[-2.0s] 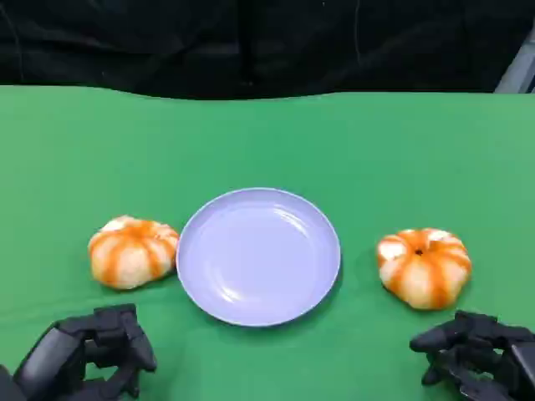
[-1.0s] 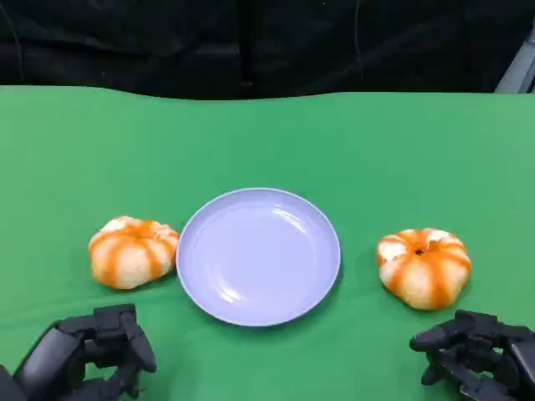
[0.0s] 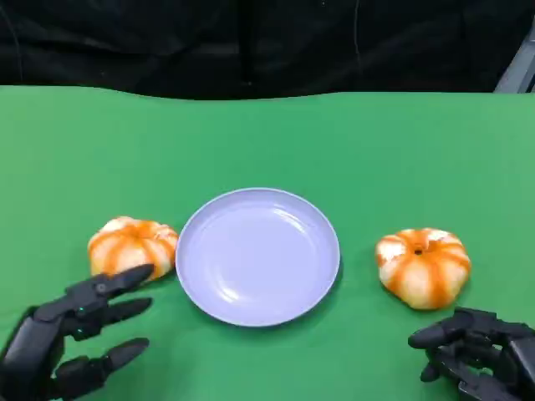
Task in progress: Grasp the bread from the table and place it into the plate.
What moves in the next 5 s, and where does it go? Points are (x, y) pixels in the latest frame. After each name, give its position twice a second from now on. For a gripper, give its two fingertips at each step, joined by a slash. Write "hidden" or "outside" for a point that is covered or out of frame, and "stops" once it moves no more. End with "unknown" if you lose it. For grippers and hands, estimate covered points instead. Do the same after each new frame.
left gripper: (148, 342)/(153, 268) (144, 335)/(147, 252) (142, 331)/(148, 253) (141, 327)/(150, 253) (140, 319)/(150, 248) (140, 307)/(149, 236) (140, 302)/(147, 232) (139, 298)/(145, 230) (130, 291)/(145, 228) (121, 285)/(146, 229) (116, 282)/(146, 232)

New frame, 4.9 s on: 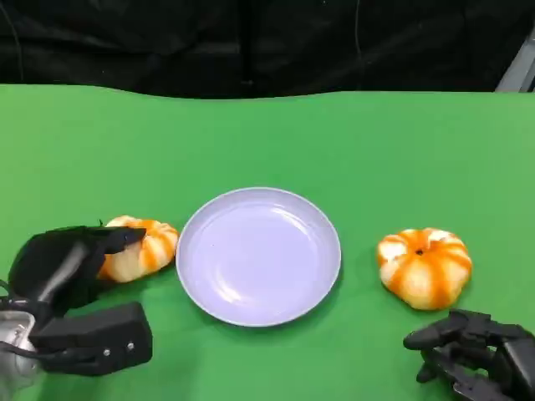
orange-striped bread roll: (135, 249) (133, 250) (132, 249) (130, 247) (128, 245) (130, 237) (135, 225) (153, 209) (195, 211) (236, 231) (252, 254)
left gripper: (116, 282)/(146, 231) (116, 278)/(145, 236) (116, 278)/(142, 234) (115, 276)/(140, 232) (114, 274)/(138, 230) (116, 268)/(140, 224) (120, 258)/(144, 213) (136, 245)/(160, 201) (172, 248)/(200, 206) (209, 269)/(242, 228) (228, 288)/(261, 249)

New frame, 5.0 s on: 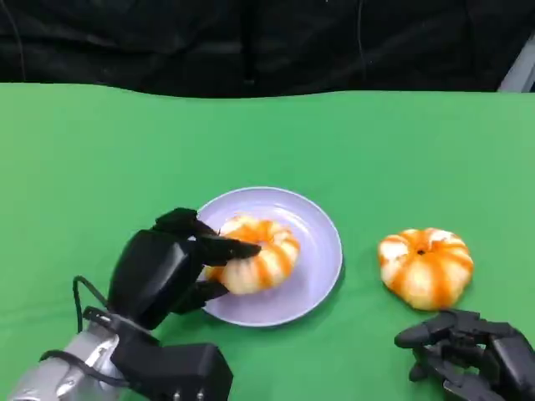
orange-striped bread roll: (252, 254) (248, 257) (257, 261) (262, 264) stops
left gripper: (228, 288)/(261, 249) (227, 287)/(257, 245) (243, 290)/(261, 220) (247, 287)/(255, 196) (226, 261)/(222, 164) (181, 247)/(174, 157) (125, 268)/(120, 188) (113, 312)/(115, 245) (140, 333)/(123, 259) (122, 326)/(145, 297) (133, 346)/(166, 342)
right gripper: (420, 352)/(395, 341) (419, 352)/(393, 342) (418, 352)/(392, 342) (417, 352)/(391, 343) (417, 353)/(391, 343) (417, 354)/(391, 344) (418, 355)/(393, 345) (421, 356)/(397, 345) (424, 357)/(400, 346) (425, 359)/(401, 348) (429, 362)/(405, 351)

